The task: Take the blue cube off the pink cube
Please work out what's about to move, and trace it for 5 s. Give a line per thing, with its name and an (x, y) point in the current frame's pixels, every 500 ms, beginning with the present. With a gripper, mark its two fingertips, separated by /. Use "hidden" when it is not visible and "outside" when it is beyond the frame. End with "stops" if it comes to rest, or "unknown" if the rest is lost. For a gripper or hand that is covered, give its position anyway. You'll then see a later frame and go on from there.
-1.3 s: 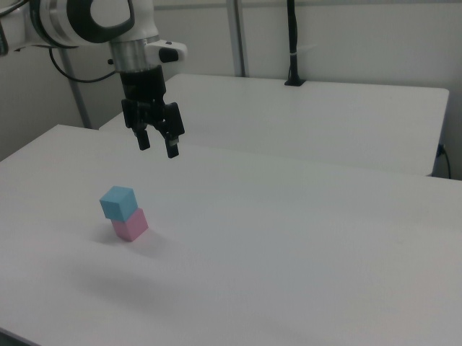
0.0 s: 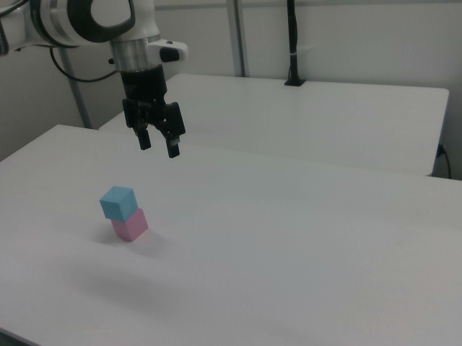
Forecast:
blue cube: (119, 204) (119, 204) (119, 204) (119, 204) (119, 204) (119, 204) (118, 204) (116, 203) (118, 203) (119, 203) (138, 196)
black robot gripper: (146, 149)/(174, 156) (146, 149)/(174, 156) (146, 149)/(174, 156) (142, 151)/(171, 158) (131, 156)/(161, 161) (121, 163)/(150, 166) (113, 179)/(137, 179) (105, 193)/(125, 191) (105, 195)/(129, 193) (104, 196)/(133, 196) (123, 188)/(150, 193)

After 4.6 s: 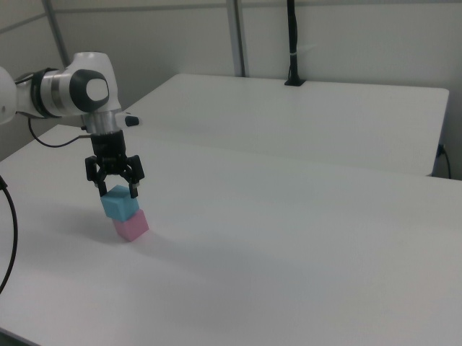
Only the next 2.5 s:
blue cube: (120, 203) (145, 194) (188, 203) (233, 228) stops
black robot gripper: (104, 196)/(134, 197) (131, 184)/(156, 191) (175, 193)/(197, 204) (208, 207)/(232, 216) (174, 171)/(203, 178) (153, 148)/(185, 154)

